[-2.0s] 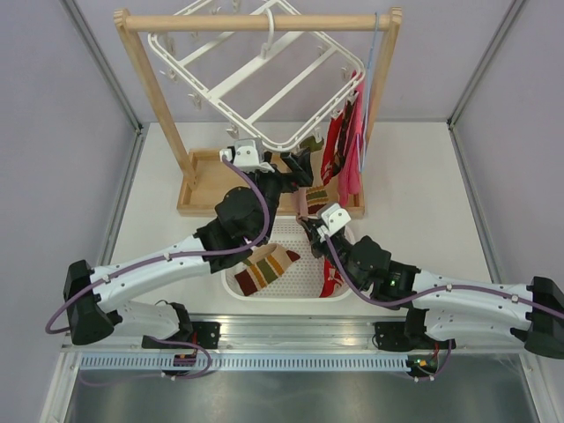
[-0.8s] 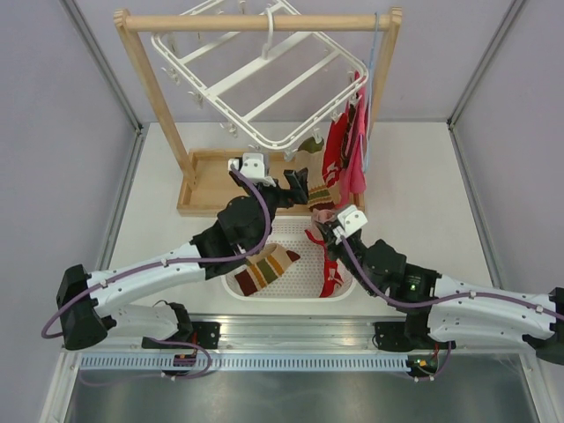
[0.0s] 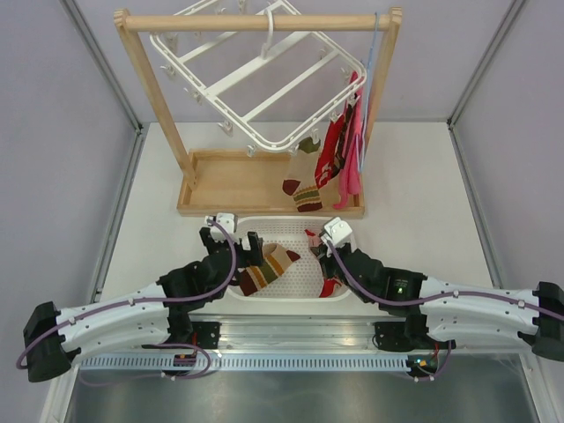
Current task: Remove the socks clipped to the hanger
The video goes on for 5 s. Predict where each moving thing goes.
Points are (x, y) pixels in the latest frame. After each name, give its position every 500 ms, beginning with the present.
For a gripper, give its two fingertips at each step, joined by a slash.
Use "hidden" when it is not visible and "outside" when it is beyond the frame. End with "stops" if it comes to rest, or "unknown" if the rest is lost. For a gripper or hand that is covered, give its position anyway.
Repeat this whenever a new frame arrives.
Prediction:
beige striped sock: (304, 176) (311, 177) (309, 177) (308, 176) (308, 176) (308, 176) (314, 184) (321, 196) stops
robot's left gripper: (230, 235)/(260, 238) (225, 239)/(256, 240) (244, 219)/(272, 222) (281, 183)/(306, 193) (292, 182)/(315, 193) (305, 188)/(308, 189) (318, 207)/(319, 207) (334, 225)/(334, 225) (333, 224)/(333, 224) (330, 226)/(330, 226) (330, 229)/(330, 229)
robot's right gripper: (312, 247)/(312, 247) (295, 263)/(320, 243) (311, 232)/(340, 220) (327, 219)/(353, 210) (328, 224)/(353, 214) (329, 226)/(355, 216) (339, 214)/(367, 205) (354, 171)/(387, 162) (321, 136)/(355, 122) (294, 151)/(329, 138) (292, 148)/(330, 138)

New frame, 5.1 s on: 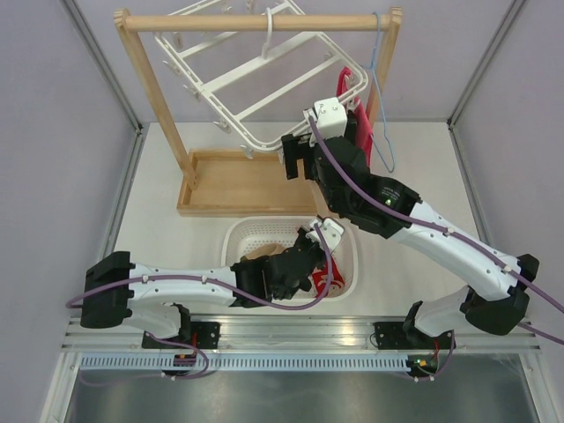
beige striped sock: (321, 200) hidden hidden hidden hidden (327, 247) (313, 258) (277, 249) (274, 262) (274, 267) (273, 267)
red patterned sock: hidden hidden (341, 144) (342, 145) (344, 143) (336, 153) (316, 172) (282, 180) (298, 177) (296, 172) (324, 168)
brown argyle sock: hidden (347, 139) (349, 138) (351, 138) (353, 137) (351, 140) (348, 149) (327, 183) (328, 180) (329, 174) (343, 161)
robot's left gripper: (330, 229)/(330, 229) (330, 230)/(330, 230) (331, 231)/(331, 231) (331, 233)/(331, 233) (331, 233)/(331, 233) (330, 239)/(330, 239) (313, 243)/(313, 243) (274, 233)/(274, 233) (271, 259)/(272, 260) (253, 259)/(280, 263) (246, 232)/(270, 231)
robot's right gripper: (292, 148)/(331, 138) (298, 145)/(331, 139) (318, 139)/(318, 139) (301, 140)/(336, 136) (313, 137)/(322, 136) (322, 135)/(324, 135) (314, 154)/(351, 151) (329, 180)/(364, 178) (343, 179)/(380, 181) (357, 183)/(394, 187) (365, 178)/(400, 185)

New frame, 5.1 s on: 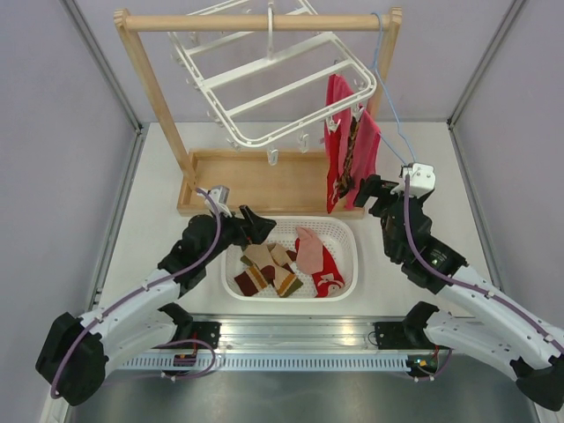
red patterned sock: (333, 167) (319, 157) (336, 162) (333, 161) (330, 159) (326, 162) (319, 170) (303, 187) (301, 190) stops
brown argyle sock: (348, 157) (344, 154) (351, 143) (350, 145) (348, 148) (345, 151) (342, 153) (337, 167) (323, 180) (321, 183) (325, 179)
robot's left gripper: (252, 221)/(274, 221) (282, 189)/(299, 196) (300, 176)/(323, 187) (314, 171)/(337, 183) (322, 166)/(335, 171) (326, 173)/(326, 173) (319, 187)/(319, 187) (311, 203)/(311, 203) (309, 217)/(309, 217) (305, 211)/(305, 211) (302, 211)/(302, 211)
robot's right gripper: (364, 178)/(399, 185) (369, 178)/(402, 184) (372, 176)/(405, 183) (370, 177)/(403, 183) (379, 176)/(413, 184) (391, 181)/(426, 189) (377, 183)/(410, 177) (340, 196)/(363, 176) (323, 166)/(346, 149) (284, 165)/(312, 150) (272, 154)/(307, 145)

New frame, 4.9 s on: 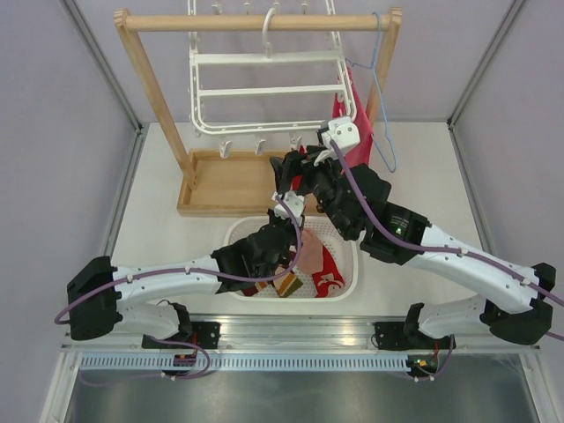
robot's left gripper: (302, 211)/(302, 211) (300, 210)/(300, 210) (303, 214)/(303, 214) (304, 214)/(304, 214) (305, 215)/(305, 215) (307, 218)/(307, 218) (307, 220)/(307, 220) (308, 222)/(308, 222) (306, 223)/(306, 223) (312, 211)/(312, 211) (322, 206)/(322, 206)
robot's right gripper: (273, 156)/(307, 145) (276, 149)/(313, 145) (282, 141)/(315, 141) (301, 137)/(301, 137) (289, 134)/(315, 136) (292, 132)/(317, 135) (300, 134)/(304, 134) (285, 134)/(324, 138) (309, 148)/(348, 146) (325, 198)/(357, 187) (325, 223)/(353, 207)

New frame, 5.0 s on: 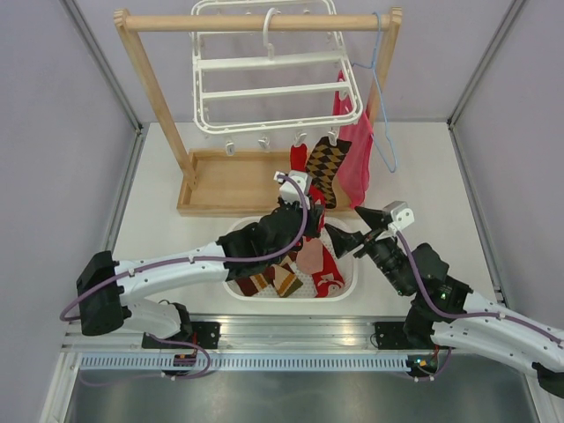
red patterned sock: (308, 189) (310, 187) (313, 184) (315, 184) (318, 184) (321, 184) (322, 184) (323, 185) (328, 187) (332, 187) (334, 189)
brown argyle sock: (326, 170) (332, 175) (330, 166) (335, 171) (335, 167) (336, 163) stops
robot's left gripper: (322, 206)/(322, 206) (326, 205)/(326, 205) (329, 208)/(329, 208) (330, 210)/(330, 210) (334, 212)/(334, 212) (336, 213)/(336, 213) (319, 213)/(349, 217) (299, 202)/(330, 209) (299, 175)/(325, 193) (303, 150)/(333, 167) (300, 129)/(331, 144)
robot's right gripper: (325, 223)/(353, 207) (318, 232)/(344, 215) (312, 234)/(338, 217) (308, 234)/(333, 216) (310, 233)/(331, 218) (327, 222)/(327, 222) (331, 222)/(331, 222) (329, 224)/(329, 224) (340, 220)/(340, 220) (347, 222)/(347, 222) (346, 225)/(346, 225)

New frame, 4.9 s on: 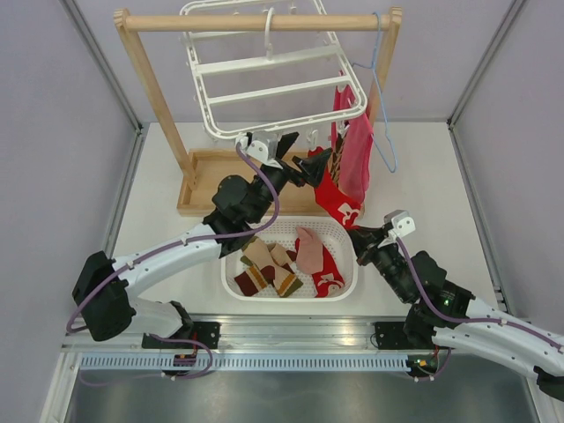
red patterned sock: (334, 189) (333, 189) (332, 188) (333, 188) (335, 187) (335, 188) (333, 187) (332, 187) (332, 186) (332, 201) (329, 249)
brown argyle sock: (337, 162) (340, 159) (342, 157) (346, 155) (348, 154) (348, 154) (346, 156) (345, 156) (346, 155) (347, 156) (345, 160)
robot's left gripper: (299, 133)/(330, 148) (298, 119)/(329, 133) (307, 125)/(339, 142) (300, 130)/(337, 143) (308, 130)/(347, 144) (314, 139)/(351, 152) (294, 121)/(332, 130) (303, 118)/(340, 131) (306, 113)/(343, 127) (320, 114)/(333, 119) (319, 123)/(326, 125)
robot's right gripper: (347, 225)/(347, 225) (344, 227)/(344, 227) (342, 228)/(342, 228) (340, 229)/(340, 229) (338, 231)/(338, 231) (339, 230)/(339, 230) (338, 231)/(338, 231) (335, 233)/(335, 233) (334, 234)/(334, 234) (333, 235)/(333, 235) (328, 239)/(328, 239)

